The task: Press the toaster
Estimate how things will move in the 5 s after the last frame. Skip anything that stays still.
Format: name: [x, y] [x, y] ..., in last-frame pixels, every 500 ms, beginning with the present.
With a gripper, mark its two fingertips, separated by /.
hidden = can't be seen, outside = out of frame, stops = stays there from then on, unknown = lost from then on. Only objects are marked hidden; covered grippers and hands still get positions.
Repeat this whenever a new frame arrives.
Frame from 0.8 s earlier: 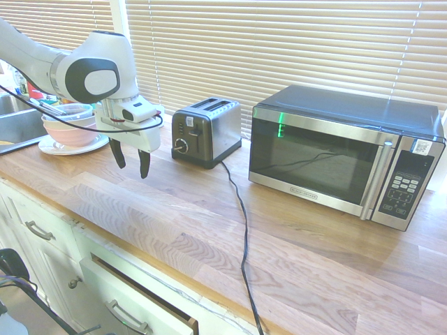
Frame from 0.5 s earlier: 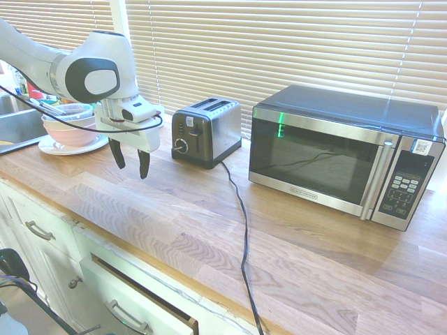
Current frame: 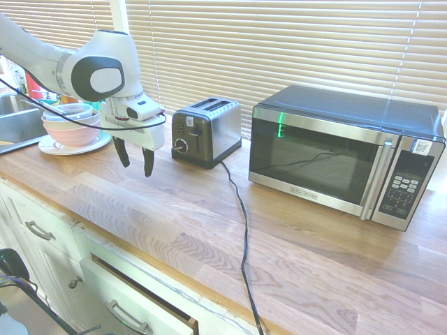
black toaster lever: [193, 134] [193, 134] [193, 134] [193, 134] [193, 134] [193, 134] [193, 134] [193, 134] [193, 134] [195, 142] [196, 149]
gripper: [147, 172]/[127, 163] [178, 131]/[158, 126] [195, 121]/[175, 116] [202, 119]/[182, 115] [203, 120]/[183, 116] [202, 119]/[183, 116] [198, 120]/[188, 118] [197, 124]/[195, 123] [194, 123]/[194, 123] [192, 140]/[192, 140] [187, 152]/[187, 152]

